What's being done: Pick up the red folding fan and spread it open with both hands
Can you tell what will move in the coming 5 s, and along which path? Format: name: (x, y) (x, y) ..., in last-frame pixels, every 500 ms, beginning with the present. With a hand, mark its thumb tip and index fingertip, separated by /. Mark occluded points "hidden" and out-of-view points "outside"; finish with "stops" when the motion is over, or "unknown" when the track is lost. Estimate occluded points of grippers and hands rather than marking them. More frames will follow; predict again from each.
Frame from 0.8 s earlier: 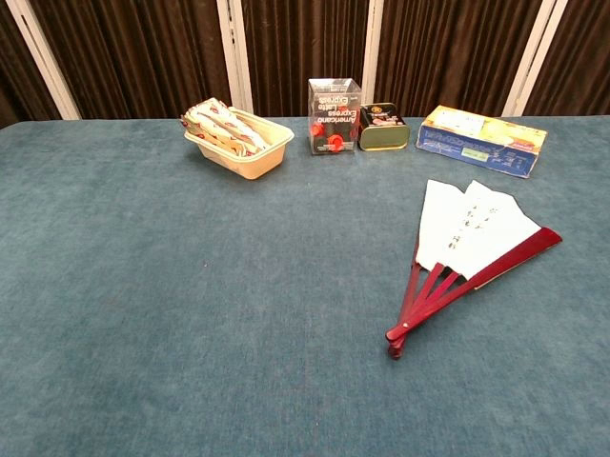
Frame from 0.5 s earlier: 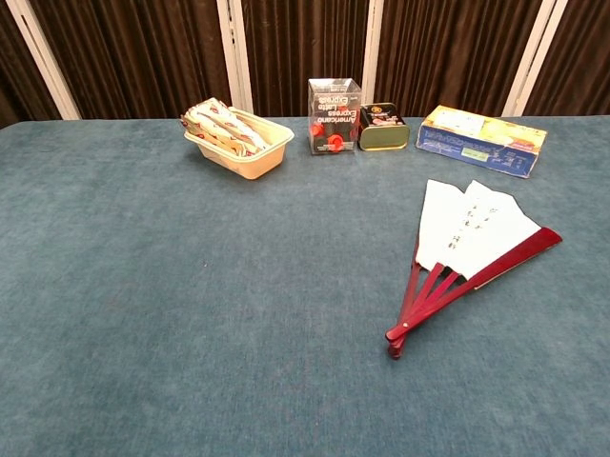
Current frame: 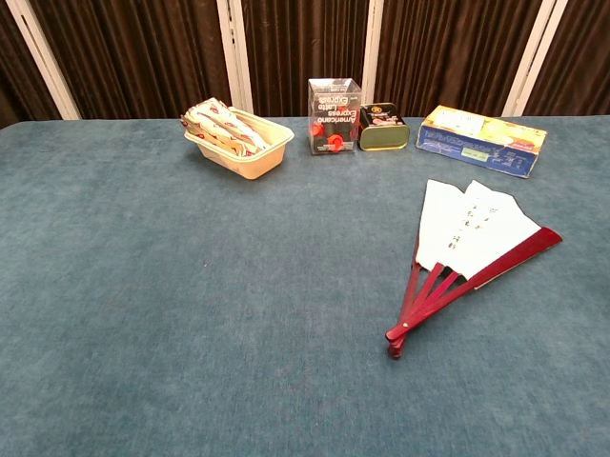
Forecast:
red and white folding fan: (467, 248) (467, 248) (467, 248) (467, 248) (468, 250) (467, 253) (457, 218) (443, 161) (414, 120) (393, 95) (377, 79)
left robot hand: outside outside outside outside outside outside outside outside outside (82, 164)/(115, 54) (172, 167)/(193, 91)
right robot hand: outside outside (516, 316)/(468, 253) (473, 323)/(439, 281) (461, 312)/(438, 288) (454, 298)/(440, 292) (440, 239)/(430, 247) (420, 137)/(412, 146) (396, 40)/(388, 37) (360, 0)/(354, 0) outside

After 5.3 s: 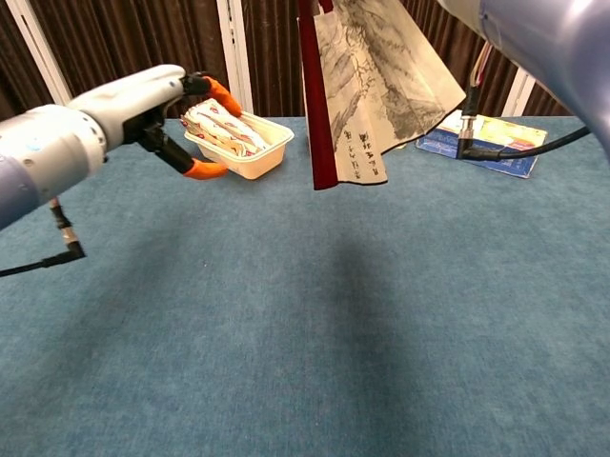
red and white folding fan: (367, 69) (345, 62) (320, 72) (322, 71) (333, 67) (370, 69) (372, 65) (388, 73) (405, 90) (402, 103) (404, 157)
left robot hand: (226, 169)/(239, 113) (258, 163)/(271, 108) (295, 155)/(291, 117) (267, 136)/(257, 106) (217, 109)/(210, 71) (161, 77)/(158, 35) (148, 58)/(143, 21) (168, 60)/(163, 24) (187, 70)/(182, 35) (170, 91)/(166, 55) (141, 110)/(151, 62)
right robot hand: outside outside outside outside outside outside outside outside (535, 9)/(538, 3) (541, 33)/(539, 21) (531, 97)/(538, 45)

